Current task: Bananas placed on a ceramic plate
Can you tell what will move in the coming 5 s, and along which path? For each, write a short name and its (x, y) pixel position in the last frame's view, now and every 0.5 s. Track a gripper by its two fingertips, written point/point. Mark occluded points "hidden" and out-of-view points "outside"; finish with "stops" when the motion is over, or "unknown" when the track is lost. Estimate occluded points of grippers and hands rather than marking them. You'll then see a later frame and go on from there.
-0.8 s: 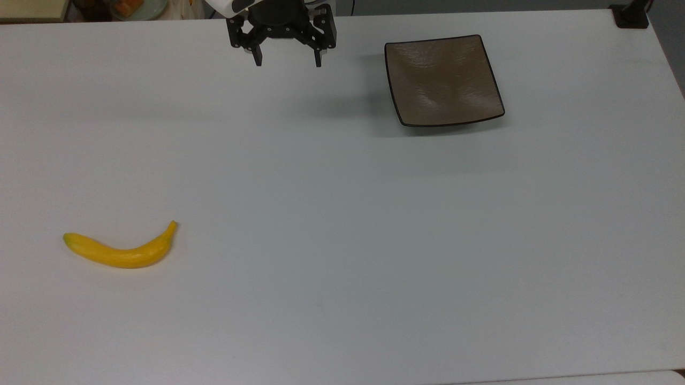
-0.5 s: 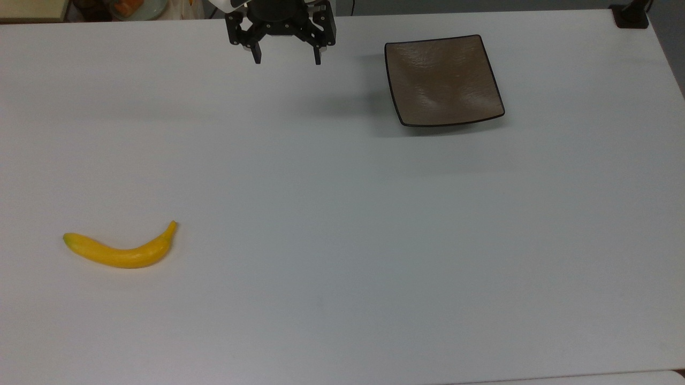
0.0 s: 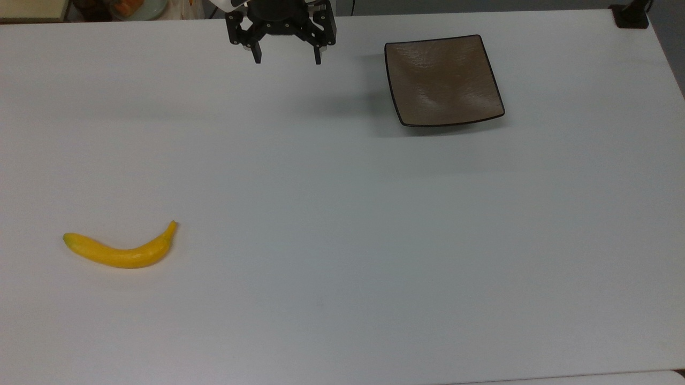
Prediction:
yellow banana: (123, 253) (123, 253) (123, 253) (123, 253) (123, 253) (123, 253) (123, 253) (123, 253) (112, 251) (106, 252) (101, 245)
gripper: (261, 59)/(316, 60) (262, 60)/(317, 60) (253, 60)/(307, 62) (203, 79)/(256, 88) (151, 130)/(191, 152) (105, 166)/(126, 197) (94, 211)/(98, 246) (96, 231)/(99, 266) (99, 253)/(101, 271) (98, 258)/(100, 270) (89, 257)/(91, 269)

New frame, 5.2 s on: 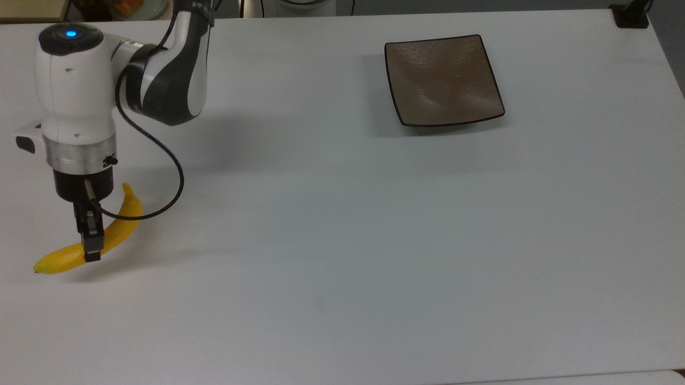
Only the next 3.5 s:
yellow banana: (98, 241) (160, 215) (252, 186) (333, 136) (392, 89) (433, 67) (441, 72) (443, 76)
gripper: (89, 248)/(92, 261) (150, 225)/(158, 237) (242, 199)/(256, 209) (330, 146)/(346, 153) (389, 101)/(405, 106) (434, 75)/(451, 77) (423, 67)/(468, 71) (354, 61)/(402, 57)

